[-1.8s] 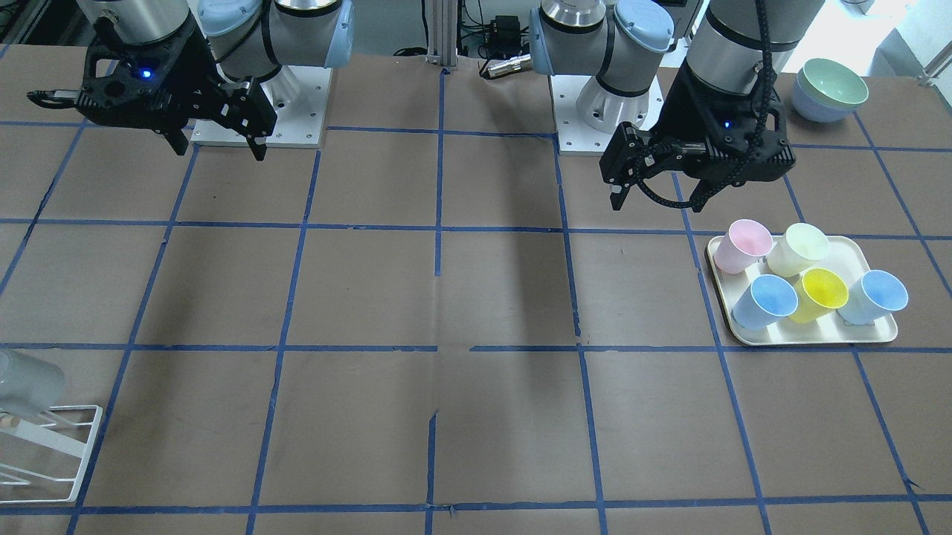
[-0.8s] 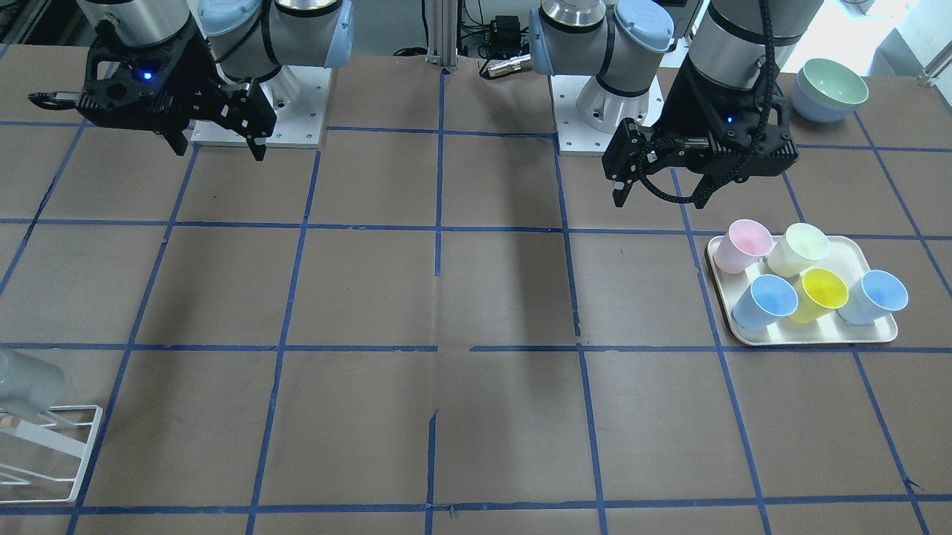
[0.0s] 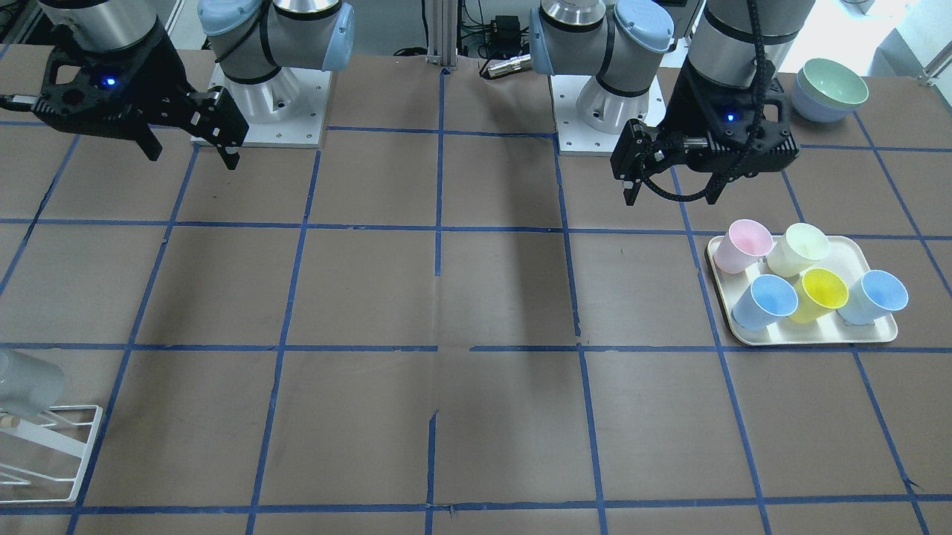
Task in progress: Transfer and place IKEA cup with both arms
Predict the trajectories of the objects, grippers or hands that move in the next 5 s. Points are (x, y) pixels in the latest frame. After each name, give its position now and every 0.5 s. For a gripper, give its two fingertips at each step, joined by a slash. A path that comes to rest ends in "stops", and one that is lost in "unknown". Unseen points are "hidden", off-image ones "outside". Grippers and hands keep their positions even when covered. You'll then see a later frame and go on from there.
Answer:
robot's right gripper: (229, 164)/(159, 156) (153, 203)/(81, 196) (70, 260)/outside (41, 306)/outside (31, 326)/outside (37, 342)/outside (41, 353)/outside (47, 363)/outside (48, 364)/outside (43, 366)/outside (36, 368)/outside

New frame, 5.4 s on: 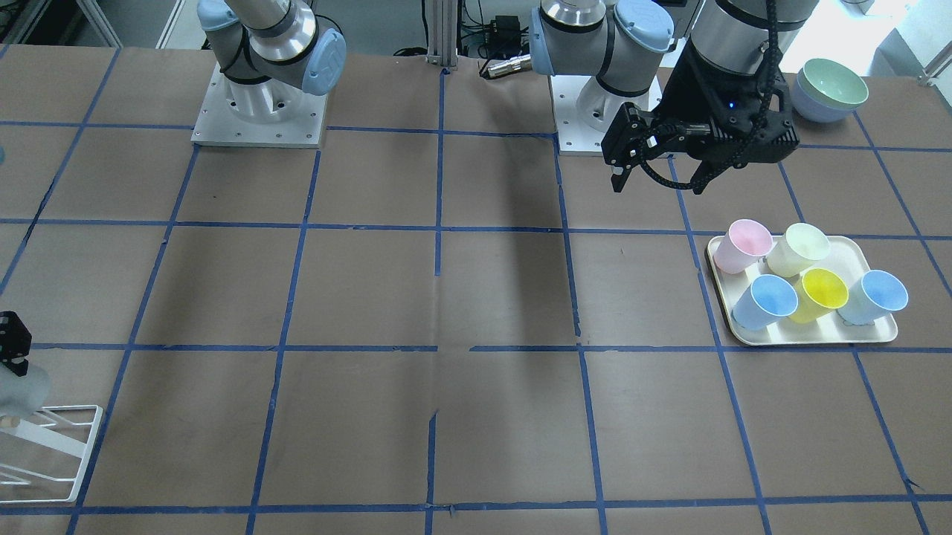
pale grey plastic cup: (13, 388) (5, 358) (76, 333) (155, 307) (272, 274) (401, 227) (441, 178) (469, 148) (479, 146) (488, 143) (495, 140)
robot's left gripper: (691, 190)/(618, 188) (690, 191)/(618, 188) (697, 190)/(625, 187) (709, 189)/(642, 186) (686, 201)/(634, 189) (655, 216)/(624, 194) (624, 200)/(613, 161) (566, 158)/(562, 95) (532, 142)/(526, 72) (525, 142)/(518, 77) (513, 129)/(508, 95)
robot's right gripper: (18, 367)/outside (0, 336)/outside outside (108, 282)/(50, 294) (299, 261)/(248, 268) (428, 197)/(388, 214) (454, 141)/(437, 167) (453, 138)/(450, 162) (457, 137)/(457, 160) (476, 124)/(473, 149) (484, 119)/(480, 144)

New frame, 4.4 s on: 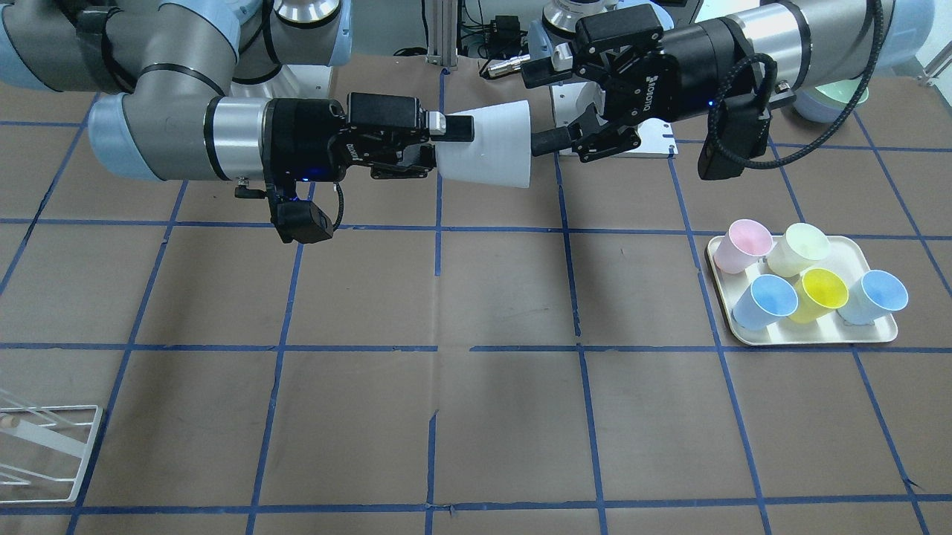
pale grey plastic cup: (486, 144) (493, 140) (500, 137) (501, 137) (583, 153) (699, 176) (816, 199) (860, 215) (866, 228) (867, 238) (845, 241)
robot's left gripper: (527, 142)/(520, 75) (515, 133)/(509, 89) (508, 114)/(507, 109) (507, 113)/(507, 111) (531, 135)/(531, 133) (654, 197)/(653, 197) (793, 206)/(792, 205) (883, 191)/(882, 191) (887, 221)/(886, 221) (861, 237)/(859, 237) (863, 243)/(851, 244)
robot's right gripper: (470, 128)/(469, 152) (484, 119)/(480, 144) (484, 120)/(481, 144) (471, 122)/(468, 151) (390, 169)/(403, 191) (346, 208)/(343, 221) (314, 223)/(278, 220) (280, 197)/(219, 181) (259, 170)/(190, 156) (264, 161)/(193, 151) (266, 164)/(195, 156)

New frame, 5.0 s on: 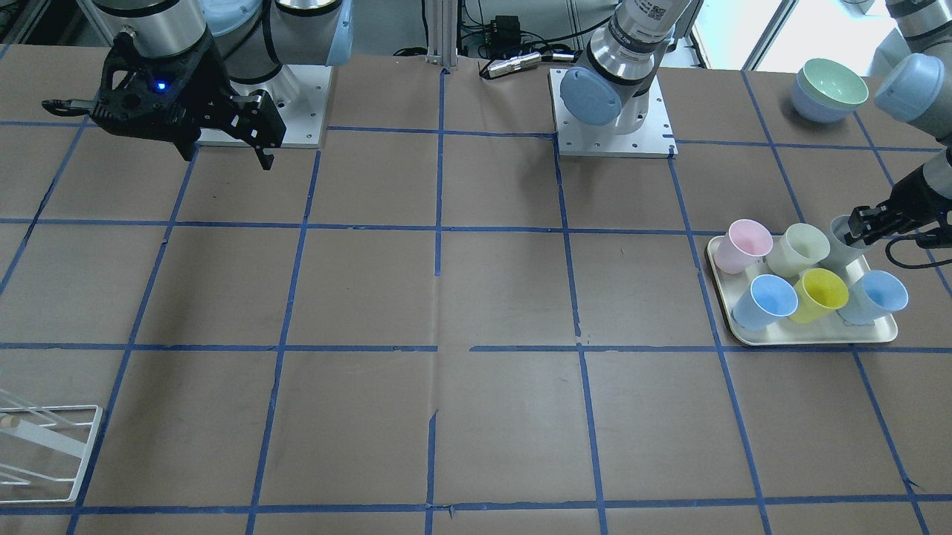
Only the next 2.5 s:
robot's left gripper: (860, 244)/(853, 244) (901, 221)/(856, 223) (915, 179)/(862, 177) (853, 158)/(794, 161) (743, 159)/(680, 166) (681, 174)/(615, 179)

